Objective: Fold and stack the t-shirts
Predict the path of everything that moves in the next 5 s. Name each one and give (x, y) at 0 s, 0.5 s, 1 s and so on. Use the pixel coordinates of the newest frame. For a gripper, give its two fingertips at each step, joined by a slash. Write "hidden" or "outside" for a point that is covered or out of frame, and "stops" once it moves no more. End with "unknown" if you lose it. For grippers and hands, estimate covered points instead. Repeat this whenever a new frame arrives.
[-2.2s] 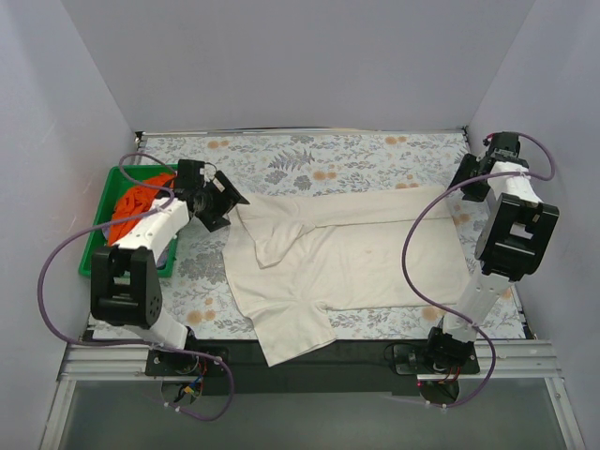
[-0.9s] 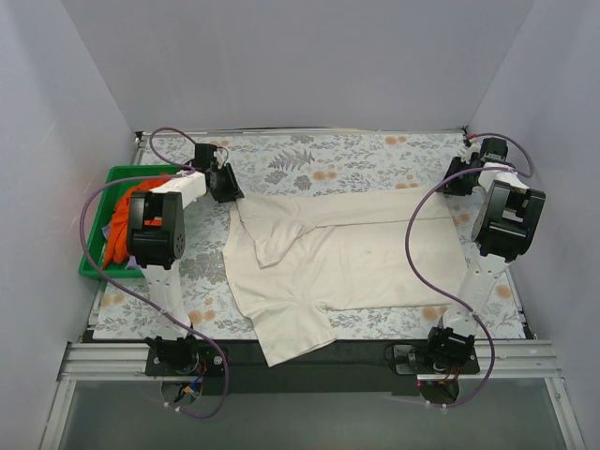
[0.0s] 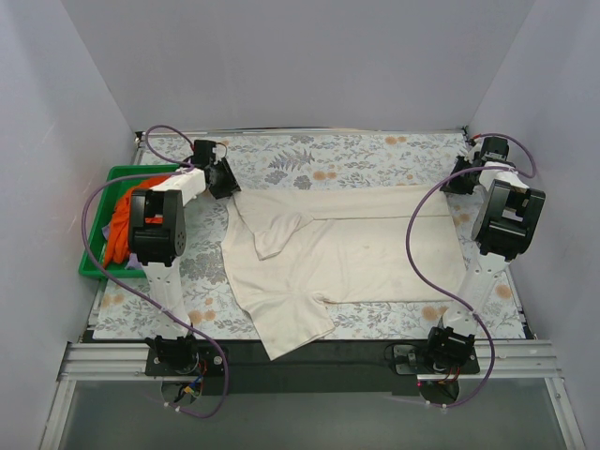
robot's left gripper: (230, 194)/(239, 189) (224, 183)/(247, 174) (299, 226)/(308, 230) (293, 237)/(298, 241) (284, 230)/(291, 234) (280, 225)/(287, 229) (275, 221)/(283, 226) (264, 217)/(275, 222) (279, 214)/(292, 220) (284, 226)/(294, 231) (285, 230)/(292, 234)
robot's right gripper: (442, 189)/(443, 190) (437, 175)/(456, 183) (390, 197)/(408, 199) (387, 216)/(405, 219) stops

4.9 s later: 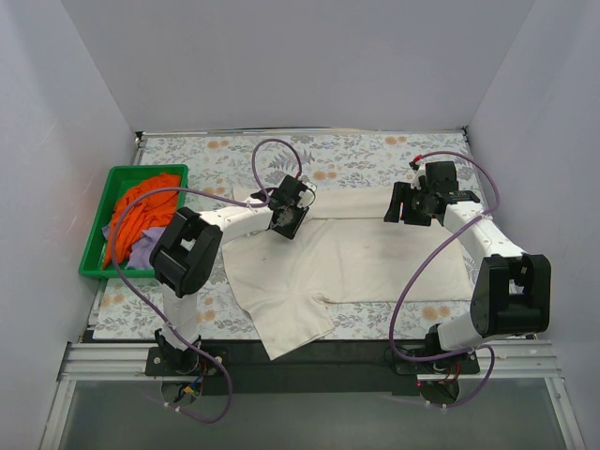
cream t-shirt: (336, 256) (336, 256) (336, 256) (336, 256) (336, 256) (336, 256) (337, 250) (340, 241) stops
robot's left gripper: (284, 230)/(293, 235) (287, 232)/(289, 234) (304, 235)/(306, 236) (303, 240)/(321, 241) (245, 194)/(254, 190) (246, 196)/(250, 194) (240, 194)/(246, 190) (235, 177)/(250, 169) (216, 179)/(237, 166) (238, 236)/(256, 227) (255, 239)/(265, 235)
robot's right gripper: (386, 219)/(403, 221) (386, 219)/(403, 221) (386, 219)/(404, 221) (385, 219)/(403, 221) (407, 191)/(420, 195) (417, 192)/(428, 198) (426, 190)/(436, 197) (426, 177)/(438, 185) (435, 178)/(454, 187) (406, 235)/(425, 242) (398, 241)/(417, 245)

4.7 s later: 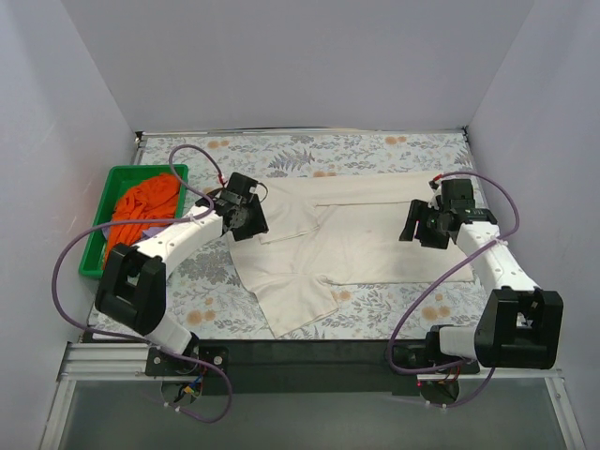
robot's left gripper: (252, 236)/(265, 231) (257, 239)/(266, 236) (261, 241)/(264, 240) (263, 243)/(266, 242) (252, 251)/(267, 244) (225, 280)/(241, 271) (233, 284)/(247, 275) (241, 286)/(252, 280) (246, 284)/(249, 282) (245, 283)/(248, 282) (239, 282)/(242, 280)
robot's right gripper: (401, 239)/(420, 243) (398, 241)/(417, 246) (399, 242)/(418, 246) (400, 242)/(419, 245) (411, 245)/(435, 251) (445, 268)/(464, 282) (443, 269)/(461, 283) (442, 269)/(460, 283) (445, 273)/(463, 287) (453, 273)/(466, 285) (460, 281)/(461, 282)

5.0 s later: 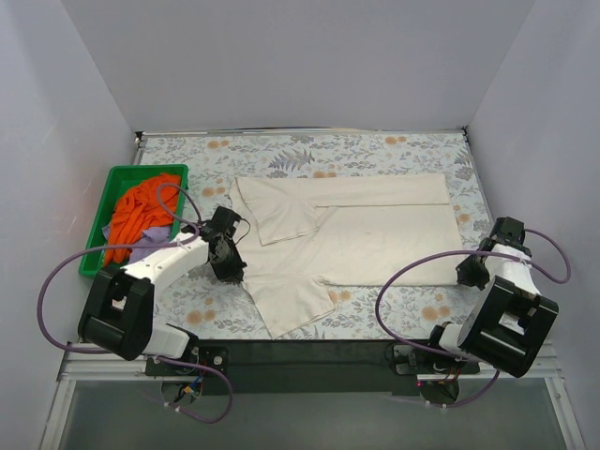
cream t-shirt: (341, 241) (340, 232) (339, 223) (338, 217) (338, 216) stops
robot's left gripper: (238, 280)/(241, 279) (234, 257)/(237, 255) (237, 235)/(239, 233) (239, 221)/(241, 219) (240, 220)/(243, 219) (239, 218)/(242, 217) (238, 220)/(241, 218) (235, 227)/(259, 215) (251, 264)/(271, 256) (259, 267)/(271, 263) (267, 265)/(270, 264)
robot's right gripper: (460, 281)/(461, 282) (462, 258)/(463, 259) (454, 233)/(456, 234) (457, 221)/(458, 222) (452, 222)/(454, 223) (451, 216)/(452, 217) (446, 217)/(448, 218) (426, 204)/(443, 214) (357, 233)/(372, 236) (323, 249)/(335, 250) (320, 253)/(324, 254)

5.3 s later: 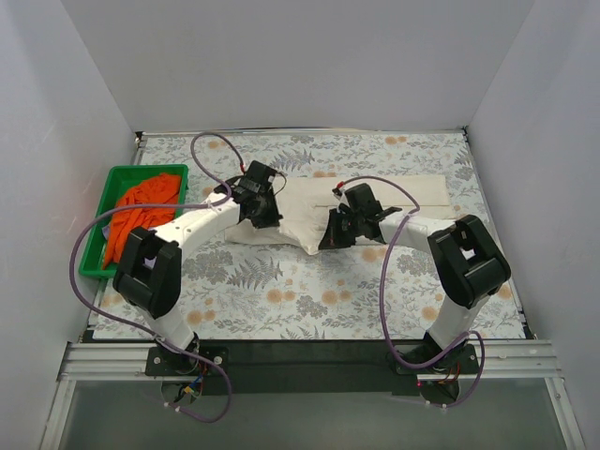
robot's left gripper: (276, 226)/(279, 225) (287, 192)/(290, 191) (281, 184)/(284, 183) (282, 177)/(285, 177) (277, 178)/(279, 177) (275, 187)/(278, 186) (269, 197)/(271, 196) (270, 196)/(272, 194) (269, 206)/(271, 204) (260, 206)/(274, 198) (270, 196)/(275, 193)
robot's right gripper: (319, 247)/(320, 247) (319, 211)/(320, 211) (326, 205)/(327, 206) (326, 201)/(327, 201) (327, 197)/(328, 197) (326, 194)/(328, 195) (327, 198)/(328, 199) (328, 195)/(329, 196) (329, 205)/(331, 205) (327, 200)/(337, 204) (311, 181)/(317, 183)

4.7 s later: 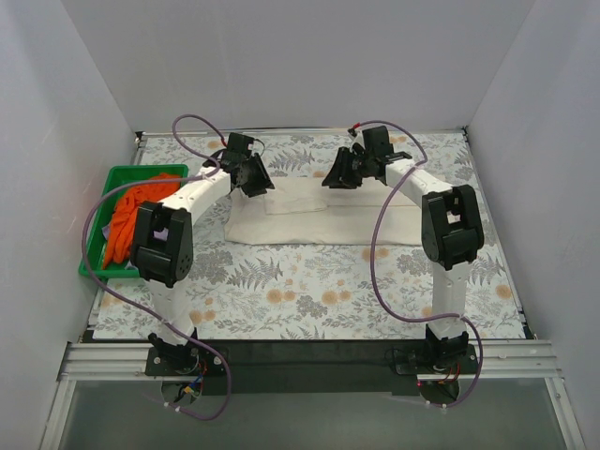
cream t-shirt: (341, 211) (341, 211) (341, 211) (341, 211) (340, 211) (337, 213) (328, 221) (315, 246) stops
robot's left gripper: (266, 192)/(274, 188) (263, 208)/(266, 206) (250, 203)/(261, 196) (239, 236)/(244, 233) (227, 234)/(234, 230) (232, 219)/(244, 211) (232, 206)/(244, 199) (232, 174)/(246, 169) (225, 177)/(246, 165) (253, 196)/(275, 182) (255, 194)/(276, 182)
robot's right gripper: (322, 184)/(328, 187) (314, 201)/(319, 203) (361, 185)/(373, 188) (408, 237)/(421, 243) (411, 240)/(424, 246) (404, 231)/(418, 234) (367, 266)/(382, 264) (326, 326)/(338, 318) (322, 300)/(340, 289) (347, 302)/(366, 292) (344, 322)/(361, 312)

